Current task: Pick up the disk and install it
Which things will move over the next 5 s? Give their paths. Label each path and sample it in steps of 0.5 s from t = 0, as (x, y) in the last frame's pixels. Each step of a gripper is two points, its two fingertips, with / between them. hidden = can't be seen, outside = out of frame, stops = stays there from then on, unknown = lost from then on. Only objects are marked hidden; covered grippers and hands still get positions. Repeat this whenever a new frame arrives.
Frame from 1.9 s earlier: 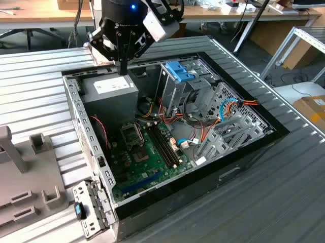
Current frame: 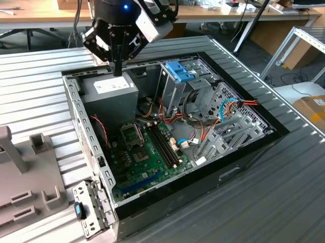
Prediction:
gripper: (118, 74)/(118, 74) (115, 75)/(115, 75) (112, 75)/(112, 75) (109, 76)/(109, 76) (106, 76)/(106, 76) (104, 77)/(103, 77) (101, 77)/(101, 77) (101, 77)/(101, 77) (100, 77)/(100, 77) (98, 78)/(98, 78) (95, 78)/(95, 78)

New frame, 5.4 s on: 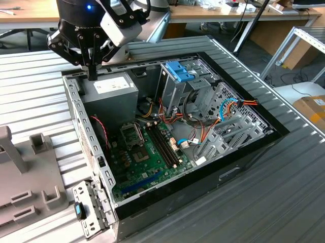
gripper: (93, 79)/(93, 79) (91, 79)/(90, 79) (87, 80)/(87, 80) (84, 80)/(83, 80) (80, 81)/(79, 81) (75, 82)/(75, 82) (71, 83)/(70, 83) (65, 84)/(64, 84) (60, 85)/(59, 85) (52, 86)/(51, 86) (48, 87)/(48, 87)

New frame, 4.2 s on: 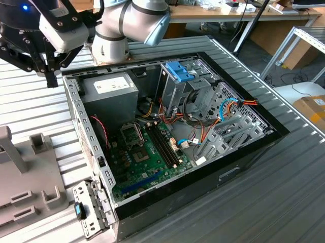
gripper: (56, 85)/(56, 85) (50, 86)/(50, 86) (47, 87)/(46, 87) (43, 88)/(42, 88) (37, 89)/(37, 89) (34, 89)/(33, 89) (27, 90)/(27, 90) (19, 91)/(18, 91) (14, 92)/(13, 92) (10, 92)/(10, 93) (7, 93)/(6, 93)

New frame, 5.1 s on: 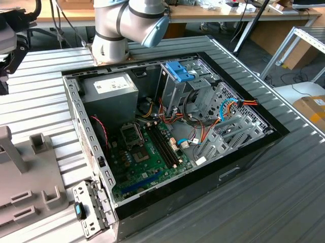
gripper: (5, 93)/(5, 93) (2, 94)/(2, 94) outside outside outside outside outside outside outside outside outside

